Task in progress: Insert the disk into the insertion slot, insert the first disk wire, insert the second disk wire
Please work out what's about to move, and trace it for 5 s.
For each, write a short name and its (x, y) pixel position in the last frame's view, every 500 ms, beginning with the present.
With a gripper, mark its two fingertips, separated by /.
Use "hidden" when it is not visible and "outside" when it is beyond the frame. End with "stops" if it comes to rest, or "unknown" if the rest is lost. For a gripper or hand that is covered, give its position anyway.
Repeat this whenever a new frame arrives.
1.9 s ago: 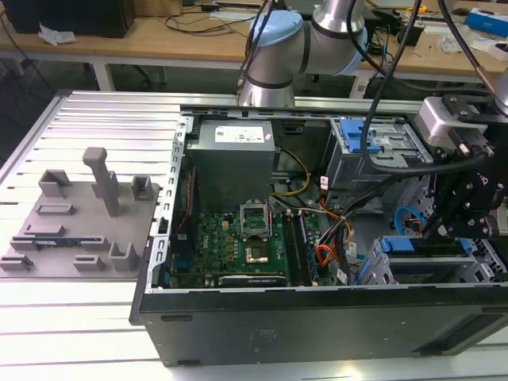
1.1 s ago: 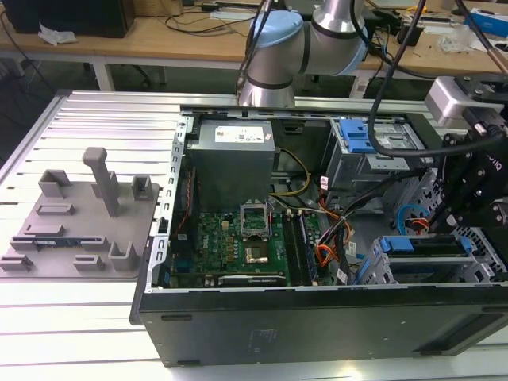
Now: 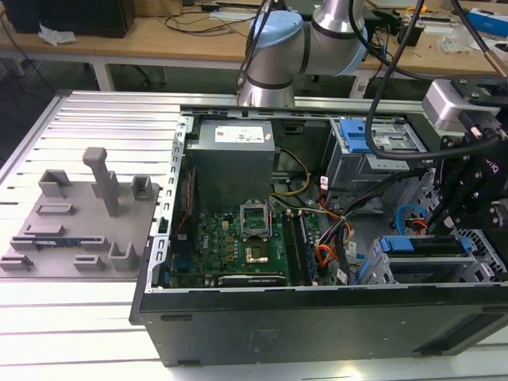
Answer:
gripper: (436, 227)/(438, 231) (436, 227)/(439, 232) (437, 228)/(439, 232) (436, 228)/(439, 233) (436, 229)/(438, 233) (436, 230)/(438, 235) (435, 231)/(437, 235) (434, 232)/(436, 237) (433, 234)/(435, 238) (432, 235)/(434, 239) (430, 237)/(432, 241)

